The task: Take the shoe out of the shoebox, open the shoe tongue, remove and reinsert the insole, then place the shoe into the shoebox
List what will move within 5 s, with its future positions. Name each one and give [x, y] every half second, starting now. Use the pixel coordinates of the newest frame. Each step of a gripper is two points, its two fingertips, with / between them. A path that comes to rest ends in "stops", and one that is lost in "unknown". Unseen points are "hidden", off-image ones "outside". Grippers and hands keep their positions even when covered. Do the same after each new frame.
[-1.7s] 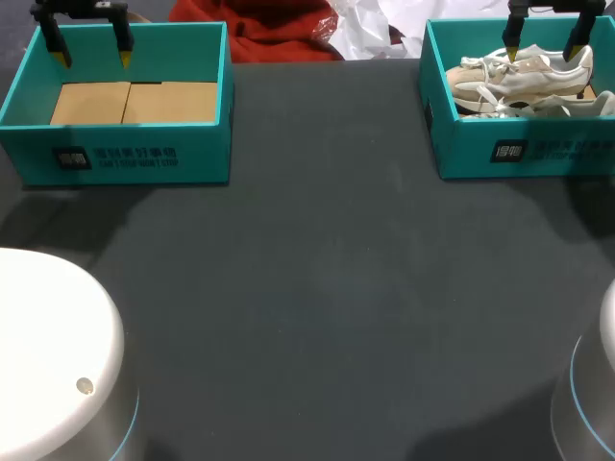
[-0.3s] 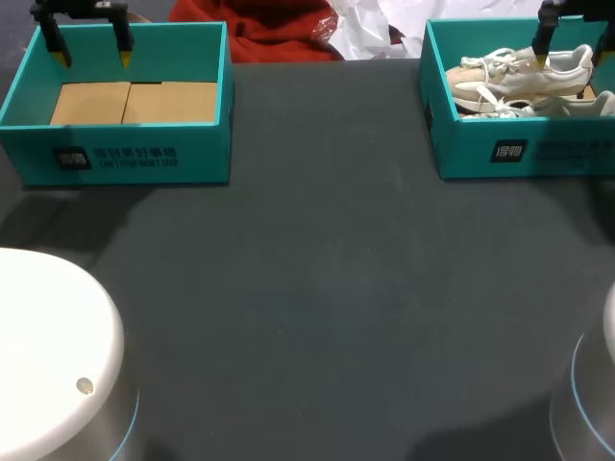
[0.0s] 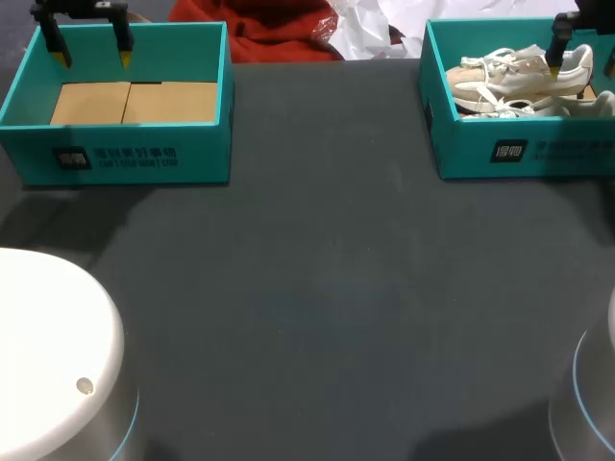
white sneaker: [541, 125] [541, 125] [541, 125] [541, 125] [541, 125] [541, 125] [543, 123] [544, 109] [545, 88] [542, 82] [543, 65]
robot's right gripper: [552, 80]/[601, 77] [579, 87]/outside [590, 94]/outside [594, 104]/outside [592, 111]/outside [589, 118]/outside [589, 124]/outside [608, 121]/[613, 121] [610, 111]/outside [610, 96]/outside outside

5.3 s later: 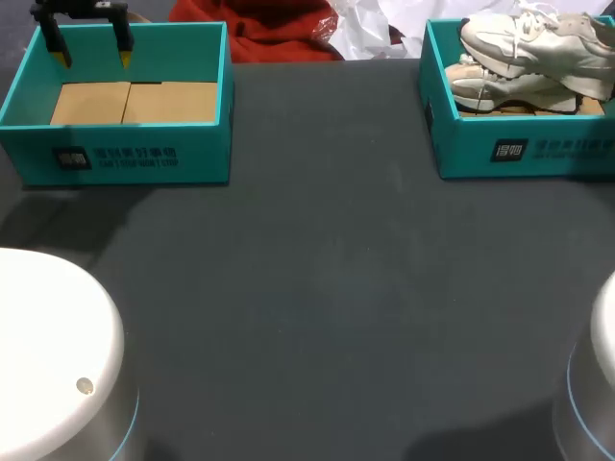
white sneaker: [546, 52] [544, 29] [529, 40] [519, 55] [514, 63] [487, 101] [464, 134] [442, 161] [401, 201] [363, 240] [349, 260]
robot's right gripper: outside outside outside [611, 49]/outside [613, 53]/outside [575, 107]/[582, 104] [563, 128]/[571, 126] [543, 146]/[550, 143] [493, 195]/[500, 192] [452, 232]/[458, 229] [434, 252]/[441, 249]

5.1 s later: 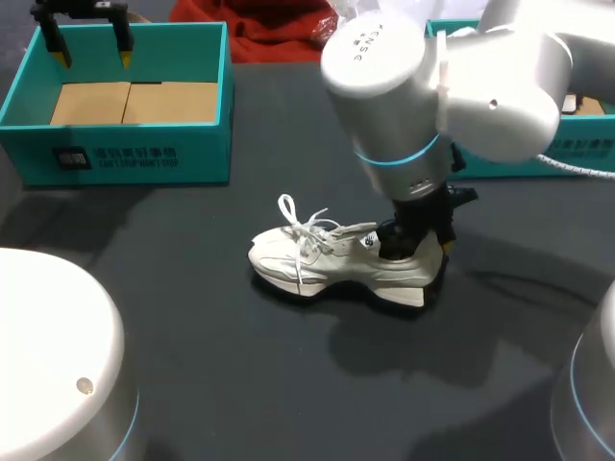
white sneaker: [348, 263] [349, 274] [345, 279] stops
robot's right gripper: [434, 255]/[440, 252] [434, 269]/[440, 267] [429, 279]/[435, 277] [420, 284]/[437, 279] [412, 283]/[450, 272] [406, 252]/[461, 235] [465, 246]/[511, 214] [529, 243]/[557, 212] [573, 263]/[583, 222] [583, 275]/[579, 228] [578, 297]/[570, 247]

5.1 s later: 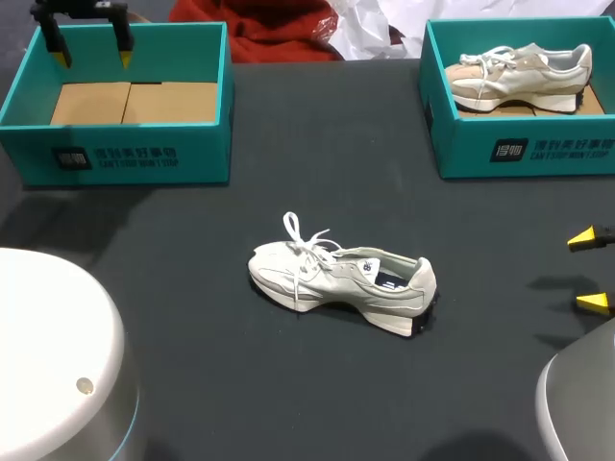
robot's right gripper: [575, 302]/[567, 252] [563, 309]/[554, 260] [549, 322]/[539, 273] [545, 329]/[535, 282] [537, 329]/[528, 284] [513, 335]/[509, 289] [477, 334]/[482, 289] [454, 333]/[466, 290] [430, 329]/[448, 288] [414, 324]/[437, 285] [402, 322]/[425, 283]

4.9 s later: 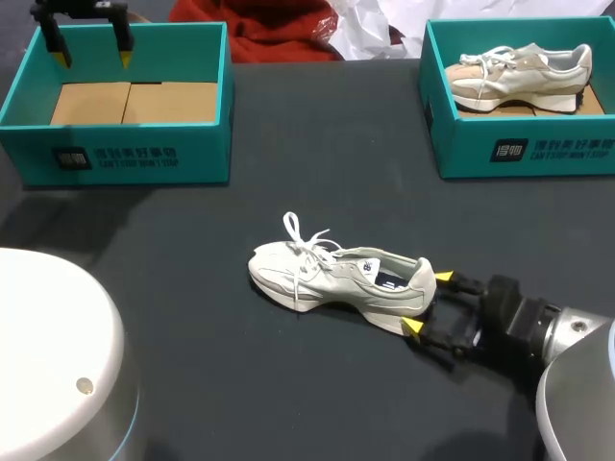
white sneaker: [342, 283] [342, 282] [342, 282] [342, 282] [342, 282] [340, 283] [335, 286] [331, 288] stops
robot's right gripper: [404, 323]/[427, 285] [392, 318]/[414, 280] [392, 316]/[414, 278] [400, 319]/[418, 279] [398, 320]/[409, 279] [390, 319]/[399, 279] [384, 319]/[392, 280] [386, 317]/[387, 277] stops

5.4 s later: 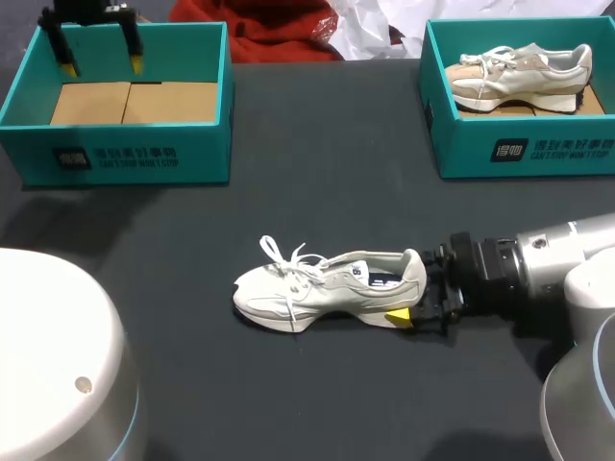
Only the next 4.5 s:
robot's left gripper: [83, 77]/[134, 71] [147, 104]/[202, 97] [182, 109]/[238, 105] [218, 122]/[274, 121] [264, 151]/[322, 155] [274, 162]/[332, 170] [294, 204]/[353, 216] [302, 224]/[360, 236] [318, 247]/[373, 260] [326, 262]/[378, 277]

